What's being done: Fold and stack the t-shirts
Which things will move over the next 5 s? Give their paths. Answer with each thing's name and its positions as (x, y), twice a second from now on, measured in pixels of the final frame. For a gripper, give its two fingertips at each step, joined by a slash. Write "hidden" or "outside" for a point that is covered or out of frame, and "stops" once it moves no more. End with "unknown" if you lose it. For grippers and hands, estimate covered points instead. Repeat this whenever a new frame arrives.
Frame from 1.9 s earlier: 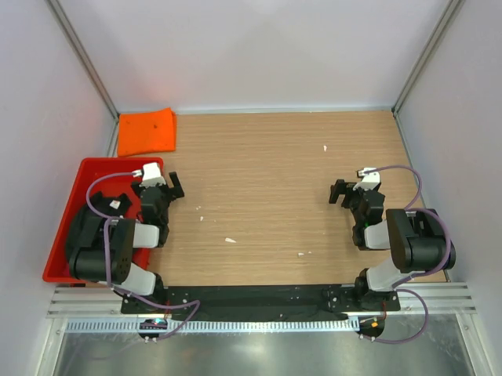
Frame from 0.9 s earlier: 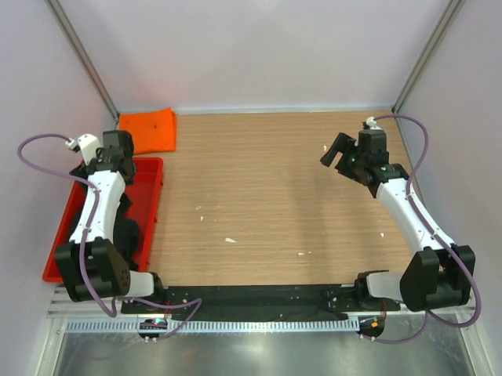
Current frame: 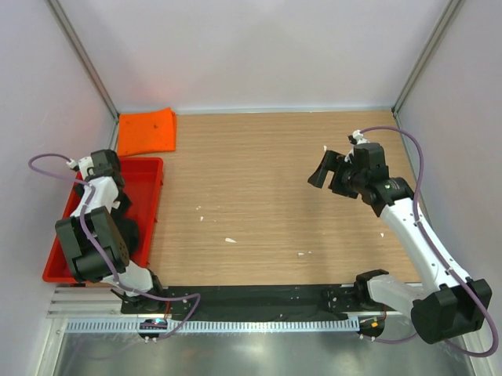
black t-shirt: (100, 230) (103, 224) (126, 189) (214, 119) (263, 197) (263, 197) (263, 197) (263, 197) (270, 187) (276, 154) (222, 172)
robot's left gripper: (91, 212)/(105, 203) (102, 213)/(103, 212) (106, 116)/(106, 115) (238, 102)/(243, 102) (228, 170)/(250, 175) (286, 215)/(303, 224) (295, 213)/(313, 223) (300, 215)/(306, 219) (294, 187)/(294, 187) (242, 118)/(243, 118) (129, 100)/(129, 100)
robot's right gripper: (310, 180)/(332, 187) (308, 181)/(330, 188) (307, 181)/(329, 189) (313, 182)/(336, 190) (313, 188)/(331, 193) (317, 223)/(330, 228) (325, 235)/(338, 243) (326, 235)/(332, 239) (335, 201)/(335, 201) (335, 133)/(335, 133) (321, 113)/(321, 113)

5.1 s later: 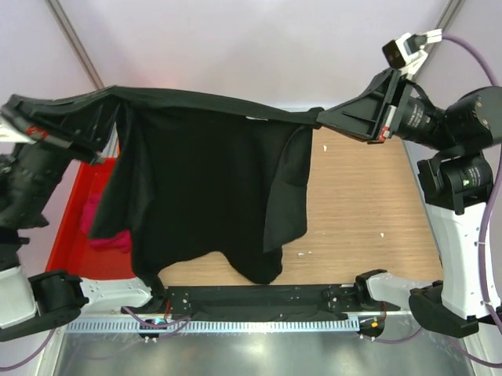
black t-shirt: (206, 179) (249, 215) (260, 210) (262, 210) (267, 205) (271, 199) (268, 201) (268, 201) (268, 201) (270, 201) (275, 199)
robot's left gripper: (126, 84)/(126, 84) (270, 115)/(272, 116) (214, 169)/(238, 173) (207, 214)/(226, 217) (216, 198)/(233, 199) (233, 156)/(248, 159) (208, 178)/(228, 183) (206, 194)/(225, 198) (217, 211)/(233, 213) (220, 228)/(234, 231) (228, 221)/(247, 228)
robot's right gripper: (317, 114)/(317, 114) (336, 184)/(341, 189) (326, 198)/(342, 203) (310, 190)/(325, 193) (317, 197)/(331, 198) (311, 216)/(325, 221) (308, 186)/(319, 190) (292, 184)/(298, 188) (290, 184)/(292, 186) (297, 172)/(297, 172) (320, 104)/(324, 113)

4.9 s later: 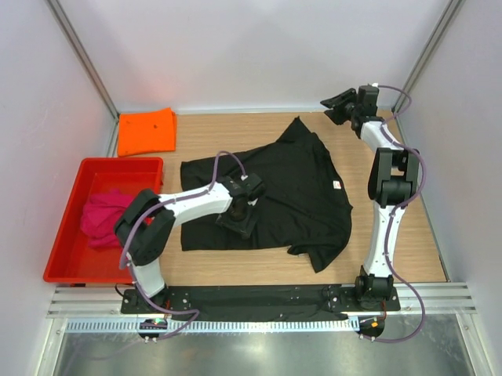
black t-shirt: (275, 199) (275, 199) (275, 199) (275, 198) (281, 196) (281, 196) (282, 197) (284, 203) stops
robot's left gripper: (227, 229)/(244, 236) (208, 179)/(228, 180) (199, 165)/(212, 165) (209, 158)/(217, 157) (203, 147)/(220, 146) (216, 184)/(232, 185) (205, 220)/(220, 220) (196, 238)/(211, 237) (213, 210)/(228, 208) (213, 213)/(228, 212) (214, 213)/(229, 212)
robot's right gripper: (320, 103)/(323, 111) (306, 155)/(315, 160) (316, 188)/(322, 191) (317, 192)/(323, 195) (331, 204)/(340, 207) (320, 189)/(332, 191) (315, 202)/(326, 205) (322, 214)/(334, 217) (323, 140)/(329, 145) (315, 148)/(319, 152) (314, 149)/(314, 149)

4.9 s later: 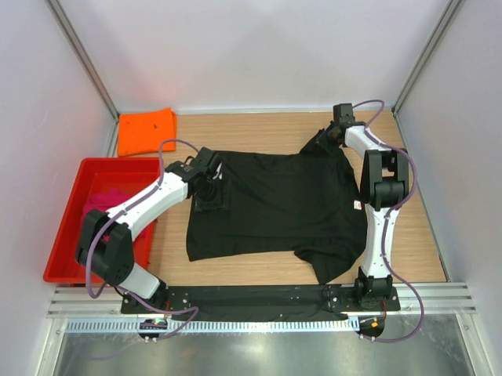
black t-shirt: (284, 205) (284, 205) (284, 205) (284, 204) (287, 193) (289, 186) stops
robot's left gripper: (214, 213)/(229, 212) (216, 205)/(232, 204) (208, 186)/(226, 183) (213, 172)/(230, 169) (215, 161)/(233, 157) (213, 146)/(233, 143) (213, 172)/(232, 170) (201, 222)/(219, 217) (196, 234)/(205, 230) (196, 238)/(205, 233) (200, 236)/(204, 234)
robot's right gripper: (314, 149)/(316, 150) (288, 123)/(292, 128) (320, 146)/(331, 150) (324, 162)/(336, 163) (325, 145)/(335, 147) (320, 133)/(335, 136) (327, 143)/(346, 149) (337, 210)/(349, 216) (356, 221)/(362, 226) (358, 221)/(364, 226) (365, 220)/(375, 228)

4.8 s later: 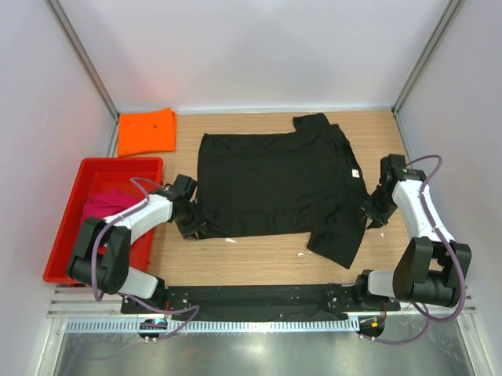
black t-shirt: (289, 185) (289, 185) (289, 185) (289, 185) (289, 186) (289, 190) (288, 188) (288, 182) (287, 178) (286, 174) (285, 172)
robot's left gripper: (198, 237)/(205, 233) (202, 235)/(202, 235) (201, 235)/(201, 235) (201, 235)/(201, 235) (201, 235)/(201, 235) (196, 238)/(196, 238) (194, 240)/(194, 240) (197, 215)/(197, 215) (196, 204)/(196, 204) (199, 198)/(199, 198) (202, 194)/(202, 194)
robot's right gripper: (361, 222)/(368, 227) (367, 228)/(375, 234) (359, 228)/(366, 234) (359, 229)/(367, 235) (360, 231)/(360, 231) (365, 241)/(365, 241) (367, 232)/(367, 232) (366, 199)/(366, 199) (361, 183)/(361, 183) stops

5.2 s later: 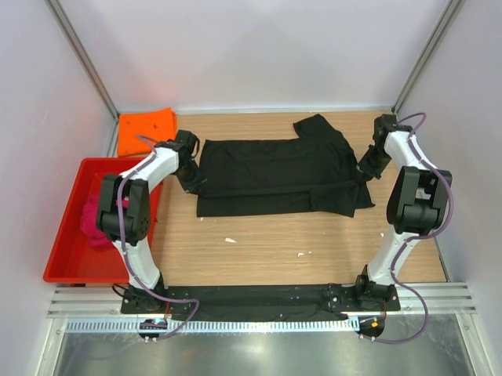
robot's left gripper: (202, 194)/(202, 194) (204, 191)/(204, 191) (184, 180)/(198, 174) (224, 206)/(231, 203) (218, 198)/(225, 196) stops
robot's right gripper: (359, 182)/(359, 182) (360, 184)/(360, 184) (362, 170)/(374, 177) (351, 206)/(360, 212) (348, 209)/(357, 216) (347, 213)/(356, 219) (347, 205)/(347, 205) (341, 171)/(341, 171) (336, 162)/(336, 162) (335, 148)/(337, 153) (339, 147)/(345, 154)

